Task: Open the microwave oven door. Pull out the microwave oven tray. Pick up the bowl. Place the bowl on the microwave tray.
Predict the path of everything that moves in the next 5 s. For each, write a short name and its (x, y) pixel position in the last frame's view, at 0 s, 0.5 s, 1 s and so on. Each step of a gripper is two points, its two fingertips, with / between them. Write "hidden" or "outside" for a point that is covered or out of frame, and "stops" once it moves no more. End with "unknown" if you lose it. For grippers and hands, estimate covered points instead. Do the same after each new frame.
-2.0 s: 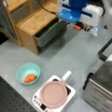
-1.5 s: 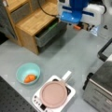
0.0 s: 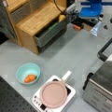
oven door with glass and handle: (109, 57) (109, 57) (109, 57) (109, 57) (109, 57) (109, 57) (108, 57) (106, 57) (102, 56) (98, 56) (95, 57)
gripper: (94, 20)/(110, 21) (105, 22)/outside outside outside outside outside outside (109, 43)/outside (102, 43)/outside (97, 46)/(110, 45) (86, 47)/(99, 45)

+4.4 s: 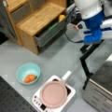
oven door with glass and handle: (98, 56) (95, 57) (93, 58) (91, 59) stops
gripper: (98, 46)/outside (88, 47)/(102, 45) (80, 47)/(93, 44) (74, 48)/(86, 45) (79, 47)/(91, 42) (87, 50)/(100, 42) (92, 53)/(104, 43) (97, 56)/(109, 44) (101, 59)/(110, 47) (105, 62)/outside (108, 66)/outside

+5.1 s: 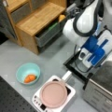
silver oven tray: hidden hidden hidden hidden hidden hidden hidden (110, 66) (108, 65) (105, 63) (103, 62)
gripper: (107, 66)/outside (107, 67)/outside (110, 69)/outside (110, 70)/outside outside outside outside (108, 63)/(110, 61) (104, 61)/(106, 59) (100, 59)/(103, 57) (99, 58)/(101, 56)

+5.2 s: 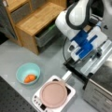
gripper: (98, 58)/(100, 56) (97, 57)/(99, 55) (94, 59)/(101, 53) (90, 61)/(102, 51) (86, 57)/(99, 48) (84, 51)/(97, 44) (82, 45)/(97, 39) (79, 39)/(94, 36) (76, 37)/(91, 35) (69, 35)/(84, 37) (60, 38)/(75, 40)

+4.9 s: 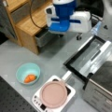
gripper: (62, 37)/(77, 39) (54, 39)/(70, 42) (52, 37)/(67, 42) (52, 37)/(67, 41) (52, 37)/(67, 41) (52, 36)/(66, 42) (53, 36)/(67, 42) (46, 36)/(60, 43) (36, 38)/(49, 45) (27, 42)/(40, 49) (19, 41)/(30, 48)

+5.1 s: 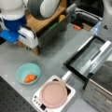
teal bowl: (28, 74) (28, 74) (28, 74) (28, 74) (28, 74) (28, 74) (28, 74) (28, 74) (27, 74) (32, 69) (38, 63)
gripper: (17, 41)/(28, 49) (13, 50)/(24, 57) (14, 54)/(24, 62) (14, 59)/(24, 67) (15, 62)/(24, 70) (16, 65)/(25, 72) (16, 66)/(26, 73) (18, 68)/(25, 73) (21, 71)/(21, 71) (21, 68)/(22, 69) (26, 60)/(26, 60)

